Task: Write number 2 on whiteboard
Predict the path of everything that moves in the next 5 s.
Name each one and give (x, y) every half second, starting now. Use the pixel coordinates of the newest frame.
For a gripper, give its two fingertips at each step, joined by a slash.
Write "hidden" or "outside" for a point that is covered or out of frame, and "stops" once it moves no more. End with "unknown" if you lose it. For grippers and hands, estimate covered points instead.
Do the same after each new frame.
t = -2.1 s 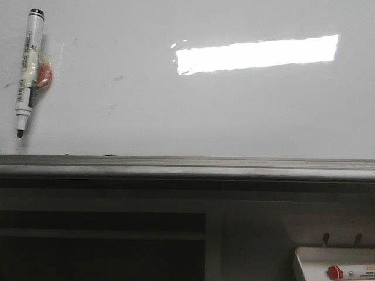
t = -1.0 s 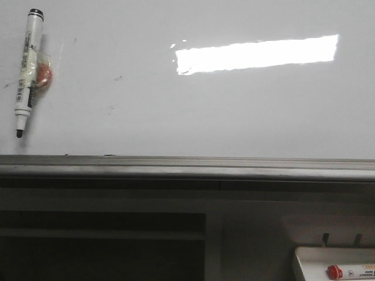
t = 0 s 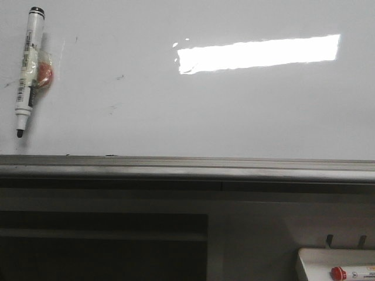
white marker with black tip and taped red magnet: (30, 73) (30, 73) (51, 60) (76, 35) (87, 13) (77, 19) (82, 13) (97, 3) (119, 4) (98, 2) hidden
black gripper: outside (16, 50)/(12, 42) (52, 69)/(45, 55) (82, 64)/(75, 47) (87, 47)/(81, 31) (70, 54)/(69, 37) (65, 26)/(71, 16) outside outside outside outside

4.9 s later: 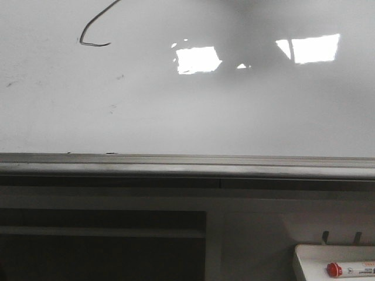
white marker with black tip and taped red magnet: hidden (165, 40) (170, 69) (335, 12) hidden hidden hidden hidden hidden hidden (39, 2)
black gripper: outside (169, 23)/(185, 19) (122, 67)/(143, 64) outside outside outside outside outside outside outside outside

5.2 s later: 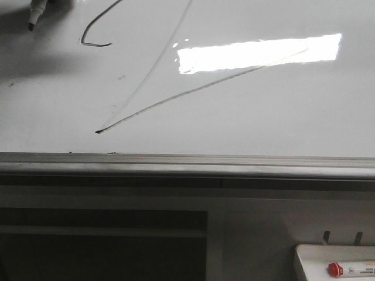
white marker with black tip and taped red magnet: (39, 2) (39, 47) (39, 59) stops

